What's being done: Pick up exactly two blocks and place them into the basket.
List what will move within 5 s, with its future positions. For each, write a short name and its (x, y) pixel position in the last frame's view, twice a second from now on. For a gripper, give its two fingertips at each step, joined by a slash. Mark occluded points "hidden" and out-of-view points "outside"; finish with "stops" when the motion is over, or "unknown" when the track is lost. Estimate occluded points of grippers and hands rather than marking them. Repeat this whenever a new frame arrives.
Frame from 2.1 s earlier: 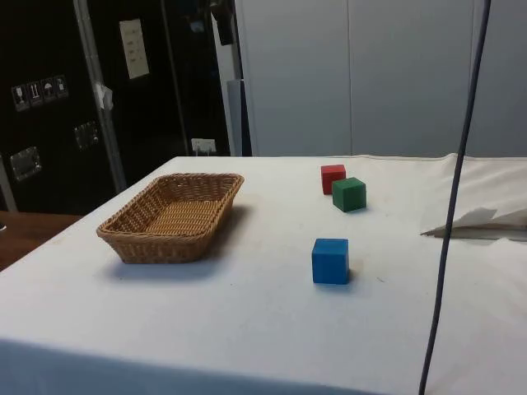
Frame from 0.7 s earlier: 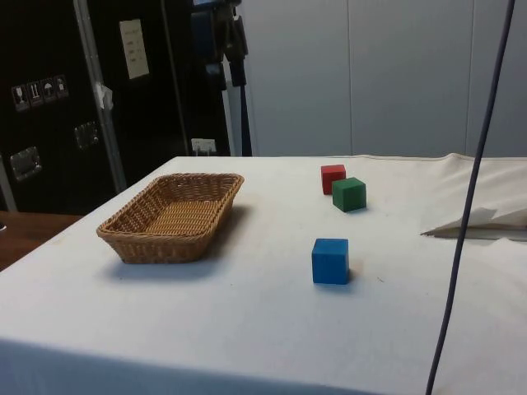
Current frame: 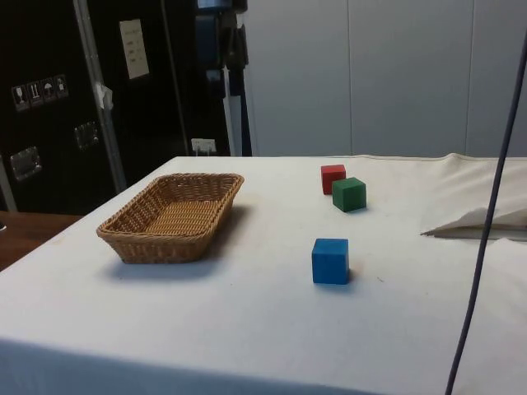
black robot gripper: (217, 97)/(237, 94) (232, 116)/(249, 110) (254, 126)/(267, 118) (276, 145)/(284, 133) (291, 181)/(297, 164) (296, 198)/(301, 179) (325, 227)/(328, 203) (329, 239)/(331, 215) (329, 254)/(331, 229) (326, 262)/(330, 237) (326, 269)/(330, 246)

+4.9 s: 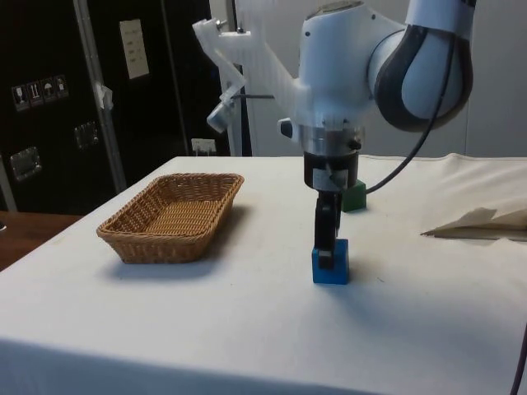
blue block: (330, 261) (330, 258) (328, 249) (318, 229) (286, 204) (254, 180) (226, 176) (200, 179) (176, 192) (164, 206) (160, 216)
black robot gripper: (326, 267)/(329, 243) (327, 270)/(330, 253) (324, 262)/(329, 245) (314, 240)/(319, 224) (280, 213)/(289, 199) (248, 188)/(259, 175) (219, 184)/(231, 172) (192, 188)/(205, 174) (167, 202)/(181, 187) (154, 216)/(169, 200) (149, 223)/(167, 206)

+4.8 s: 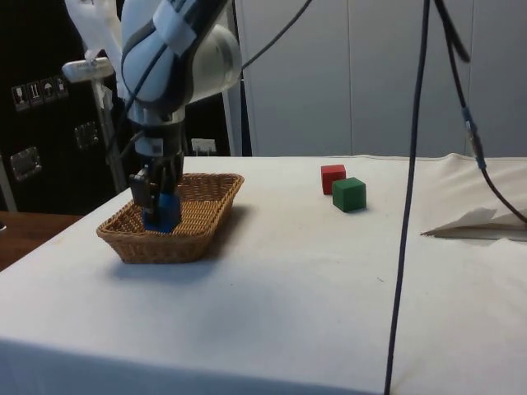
blue block: (161, 213) (159, 221) (157, 225) stops
black robot gripper: (152, 223)/(166, 207) (146, 224)/(169, 204) (145, 215)/(172, 196) (153, 197)/(181, 180) (178, 188)/(203, 173) (205, 182)/(225, 167) (222, 185)/(236, 170) (230, 188)/(241, 172) (247, 188)/(253, 172) (270, 187)/(273, 170) (288, 185)/(288, 168)

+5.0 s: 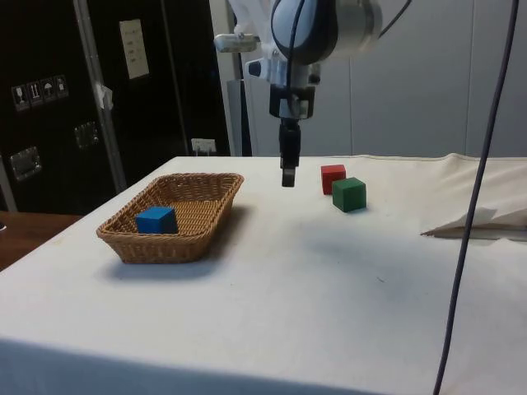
green block: (349, 194) (349, 194) (349, 194) (349, 194) (349, 194) (349, 194) (349, 194) (343, 193) (319, 184) (290, 172) (260, 155)
black robot gripper: (288, 185)/(288, 168) (307, 189)/(302, 171) (324, 194)/(314, 176) (337, 199)/(323, 181) (347, 199)/(331, 181) (357, 197)/(341, 181) (355, 197)/(343, 184) (349, 195)/(338, 183) (325, 187)/(314, 175) (295, 175)/(286, 164) (265, 158)/(256, 147)

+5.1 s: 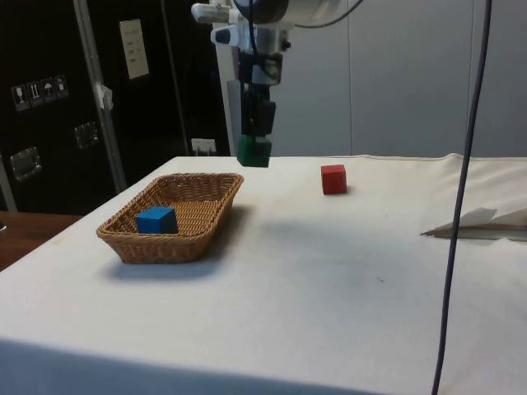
green block: (254, 151) (230, 137) (210, 144) (192, 160) (180, 184) (179, 194) (178, 196) (176, 201) (172, 207) stops
black robot gripper: (259, 154)/(250, 144) (233, 138)/(227, 129) (212, 146)/(210, 136) (193, 160)/(193, 151) (179, 186)/(182, 174) (178, 197)/(180, 184) (177, 199)/(180, 186) (177, 201)/(180, 186) (175, 196)/(179, 179) (173, 177)/(177, 163) (174, 151)/(179, 139)

